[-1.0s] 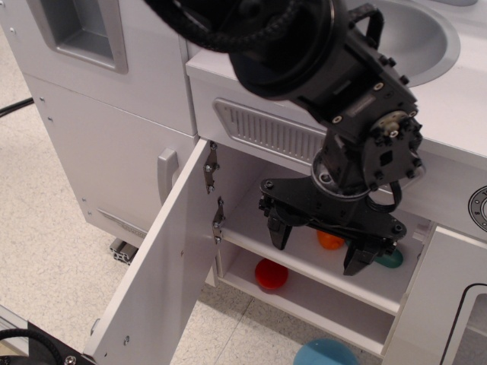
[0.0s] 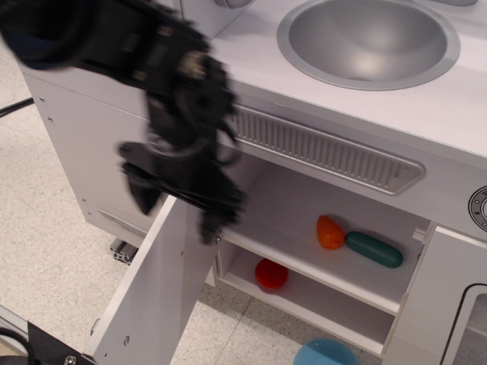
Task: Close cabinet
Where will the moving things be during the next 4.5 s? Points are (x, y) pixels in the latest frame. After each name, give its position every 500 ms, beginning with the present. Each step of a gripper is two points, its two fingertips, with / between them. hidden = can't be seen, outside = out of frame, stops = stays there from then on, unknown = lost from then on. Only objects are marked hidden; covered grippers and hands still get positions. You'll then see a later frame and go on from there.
white cabinet door with gray handle: (161, 283) (161, 283) (161, 283) (241, 280) (283, 265) (285, 263) (285, 263) (298, 250) (309, 231) (309, 233)
black robot gripper: (145, 214)/(207, 243) (115, 219)/(173, 244) (145, 238)/(206, 257) (217, 255)/(282, 268) (280, 256)/(348, 267) (252, 264)/(314, 284) (210, 284)/(264, 311) (252, 280)/(306, 299) (288, 271)/(341, 287) (281, 272)/(336, 294)

